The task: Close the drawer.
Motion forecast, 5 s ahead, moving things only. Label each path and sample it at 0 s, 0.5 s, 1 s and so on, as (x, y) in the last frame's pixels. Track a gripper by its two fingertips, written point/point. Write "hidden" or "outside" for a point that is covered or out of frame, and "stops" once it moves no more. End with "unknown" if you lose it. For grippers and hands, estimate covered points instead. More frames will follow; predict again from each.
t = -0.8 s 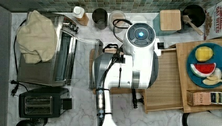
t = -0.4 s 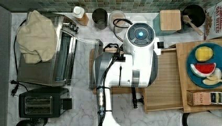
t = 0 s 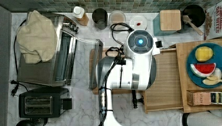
wooden drawer with black handle: (162, 80) (162, 80) (162, 80) (162, 80) (162, 80) (162, 80) (166, 80) (181, 78) (189, 78) (193, 77) (193, 77)
gripper: (133, 58)/(130, 56) (129, 66)/(126, 66) (127, 69)/(124, 69) (125, 71)/(123, 71) (126, 73)/(123, 73) (130, 76)/(127, 76) (133, 76)/(131, 76) (148, 75)/(145, 75) (168, 74)/(165, 74) stops

